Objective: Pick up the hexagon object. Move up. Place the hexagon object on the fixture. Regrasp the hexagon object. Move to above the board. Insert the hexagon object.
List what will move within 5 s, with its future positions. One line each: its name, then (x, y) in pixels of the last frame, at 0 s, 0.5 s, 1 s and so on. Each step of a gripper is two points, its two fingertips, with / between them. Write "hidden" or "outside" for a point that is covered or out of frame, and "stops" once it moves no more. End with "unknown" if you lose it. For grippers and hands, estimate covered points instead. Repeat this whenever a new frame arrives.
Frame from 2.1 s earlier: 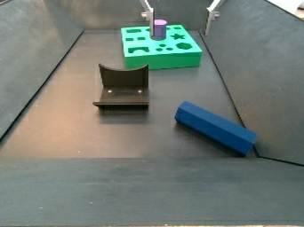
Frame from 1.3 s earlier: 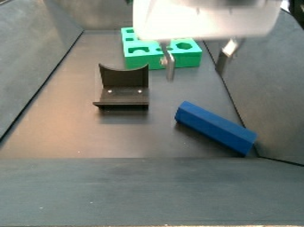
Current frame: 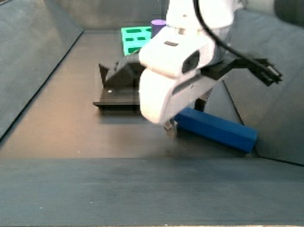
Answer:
blue hexagonal prism: (214, 129) (215, 133) (214, 132) (214, 130) (217, 121) (221, 107) (228, 87) (233, 58) (188, 28) (154, 15) (125, 10)
gripper: (173, 135)/(196, 114) (177, 134)/(186, 124) (177, 132)/(186, 122) (177, 131)/(185, 122) (178, 118)/(187, 109) (179, 104)/(188, 95) (182, 86)/(192, 77) (185, 59)/(197, 51) (151, 22)/(168, 21) (132, 7)/(151, 8) (120, 3)/(139, 5)

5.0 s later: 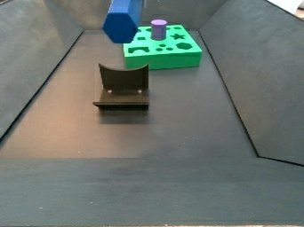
blue hexagonal prism: (125, 10) (120, 28) (125, 32) (128, 33) (128, 46) (127, 61) (126, 69) stops
gripper: (120, 3)/(139, 5) (113, 16)/(131, 18) (116, 15)/(133, 15) (117, 13)/(134, 12) (118, 21)/(135, 20) (119, 45)/(134, 45) (119, 52)/(134, 52) (109, 50)/(142, 50) (105, 24)/(141, 23) outside outside

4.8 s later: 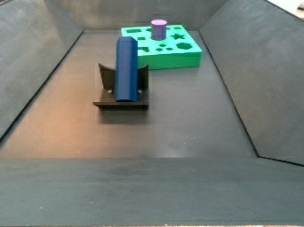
blue hexagonal prism: (126, 69) (126, 69) (126, 69) (126, 69) (126, 69) (126, 69) (126, 69) (126, 69) (126, 69) (124, 56) (121, 26)
gripper: outside outside outside outside outside outside outside (104, 29)/(141, 25) (107, 54)/(141, 51) (116, 49)/(131, 48) (115, 14)/(130, 16)

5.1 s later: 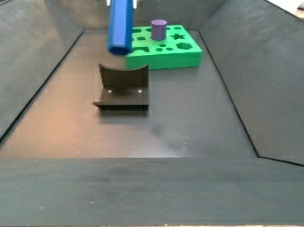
blue hexagonal prism: (121, 20) (119, 10) (118, 0) (123, 0) (129, 0) hidden hidden (181, 0) (185, 4) (186, 13) (191, 20)
gripper: (115, 6)/(131, 8) outside outside outside outside outside outside outside outside outside (185, 4)/(198, 5)

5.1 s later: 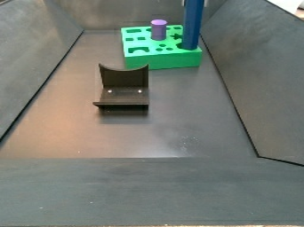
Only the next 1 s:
blue hexagonal prism: (192, 22) (186, 22) (186, 27)
gripper: (187, 5)/(200, 5) (180, 5)/(193, 7) (180, 11)/(193, 13)

